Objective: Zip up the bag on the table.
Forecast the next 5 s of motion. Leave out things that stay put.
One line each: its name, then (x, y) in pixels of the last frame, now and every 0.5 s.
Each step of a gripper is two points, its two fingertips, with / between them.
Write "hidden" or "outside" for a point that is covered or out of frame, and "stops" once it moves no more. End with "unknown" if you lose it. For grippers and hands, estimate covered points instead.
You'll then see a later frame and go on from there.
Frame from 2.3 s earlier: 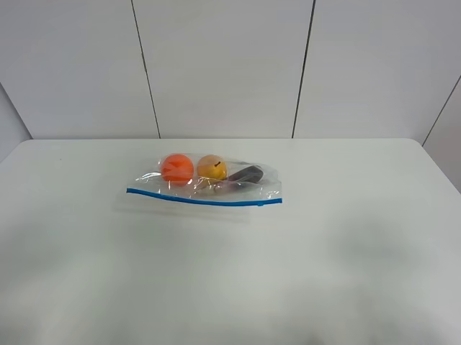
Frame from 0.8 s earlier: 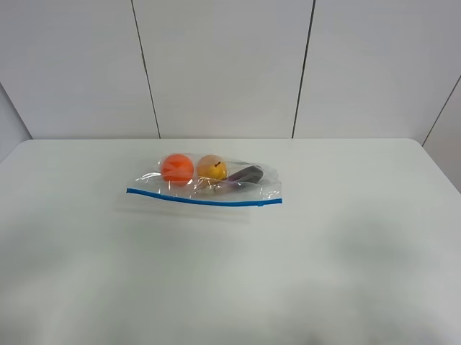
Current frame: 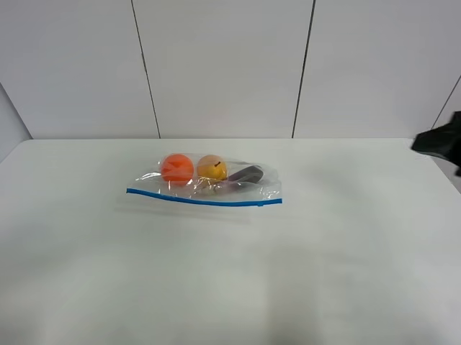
clear zip bag of produce with blue zipper: (207, 180) (207, 180) (207, 180) (207, 180) (204, 180) (200, 179) (196, 178) (195, 178) stops
right gripper: (412, 147)/(455, 173) (322, 156)/(344, 186) (297, 184)/(313, 211) (288, 180)/(301, 205) (273, 179)/(285, 202) (253, 182)/(268, 201) (234, 184)/(250, 201) (233, 189)/(244, 199) (239, 194)/(242, 198) (239, 195)/(241, 197) (237, 194)/(239, 197)

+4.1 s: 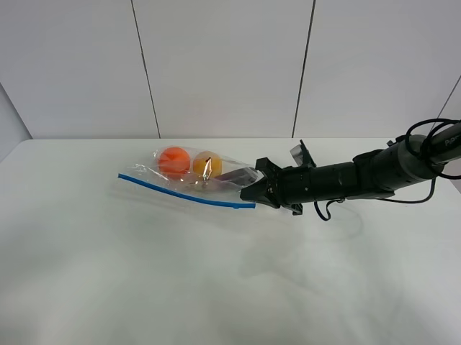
clear zip bag of produce with blue zipper: (194, 178) (193, 177) (192, 177) (191, 176) (190, 175) (189, 174) (189, 173) (189, 173) (189, 173) (189, 173) (190, 169)
left gripper: outside outside outside (115, 112)/(132, 202) (170, 141)/(177, 215) (225, 170)/(222, 228) (230, 176)/(226, 220) (223, 179)/(221, 219) (229, 172)/(230, 208) (229, 168)/(231, 202) (229, 167)/(230, 201)
right gripper: (241, 195)/(242, 198) (239, 195)/(240, 197) (237, 194)/(238, 197) (235, 193)/(236, 196) (232, 191)/(234, 194) (230, 189)/(232, 192) (229, 189)/(231, 192) (229, 188)/(230, 191) (230, 189)/(232, 192) (231, 189)/(233, 192) (228, 176)/(229, 179)

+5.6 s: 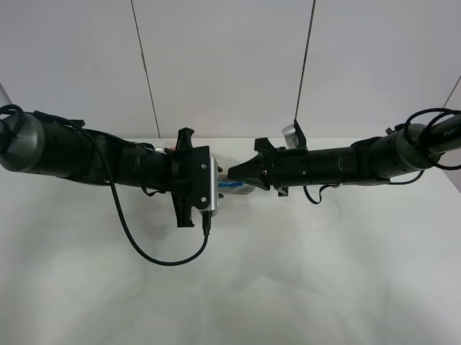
left gripper: (223, 170)/(223, 196) (227, 172)/(227, 196) (228, 177)/(228, 190) (225, 179)/(225, 184) (205, 173)/(205, 177) (165, 160)/(165, 164) (138, 154)/(138, 157) (125, 155)/(125, 157) (118, 154)/(118, 157) (112, 150)/(112, 153) (122, 140)/(122, 146)

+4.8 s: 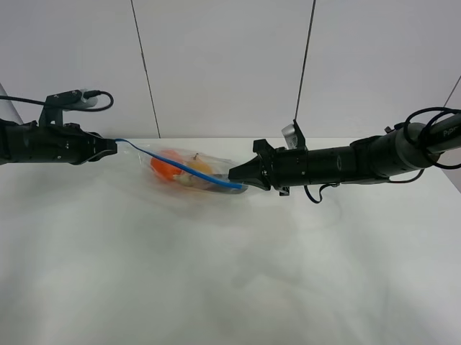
clear zip bag of produce with blue zipper: (185, 169) (184, 170) (183, 171) (181, 175) (181, 176) (181, 177) (181, 179) (181, 181) (181, 183) stops
left gripper: (117, 144)/(117, 149) (133, 134)/(134, 141) (146, 124)/(147, 133) (142, 112)/(143, 122) (125, 90)/(124, 102) (103, 73)/(99, 94) (82, 55)/(75, 86) (70, 58)/(67, 74) outside outside (65, 0)/(58, 0)
right gripper: (228, 175)/(230, 178) (229, 179)/(230, 182) (229, 182)/(231, 185) (230, 187)/(231, 190) (231, 188)/(232, 191) (232, 190)/(233, 193) (233, 192)/(234, 195) (233, 195)/(235, 198) (235, 198)/(236, 201) stops

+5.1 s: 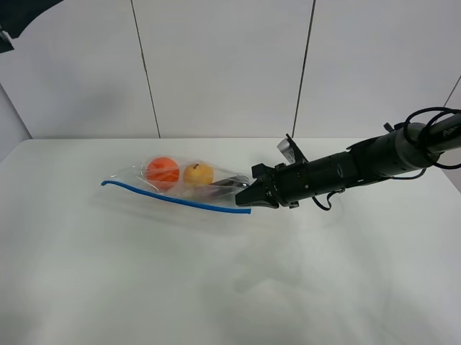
clear zip bag of produce with blue zipper: (182, 185) (184, 188) (185, 190) (185, 190) (185, 190) (186, 192) stops
left gripper: (65, 0)/(58, 0) outside outside (21, 58)/(21, 65) (36, 56)/(36, 64) (27, 51)/(28, 61) (7, 90)/(10, 102) outside outside (14, 169)/(14, 178) outside
right gripper: (236, 200)/(237, 203) (237, 204)/(238, 207) (238, 208)/(239, 211) (238, 208)/(239, 211) (238, 208)/(239, 211) (240, 210)/(241, 213) (242, 211)/(243, 214) stops

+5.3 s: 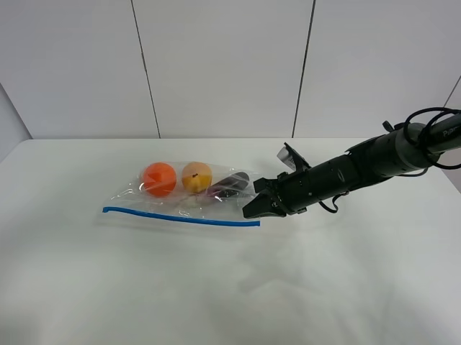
clear zip bag of produce with blue zipper: (187, 195) (187, 195) (187, 195) (187, 195) (187, 195) (190, 189) (192, 183) (193, 181) (199, 190) (207, 202) (207, 203)
right gripper: (243, 213)/(244, 216) (243, 213)/(244, 216) (244, 213)/(246, 216) (244, 213)/(246, 216) (243, 213)/(244, 216) (246, 201)/(247, 204) (249, 190)/(251, 193) (242, 180)/(266, 188) (262, 187)/(281, 193) (290, 197)/(299, 199) (304, 176)/(314, 179)

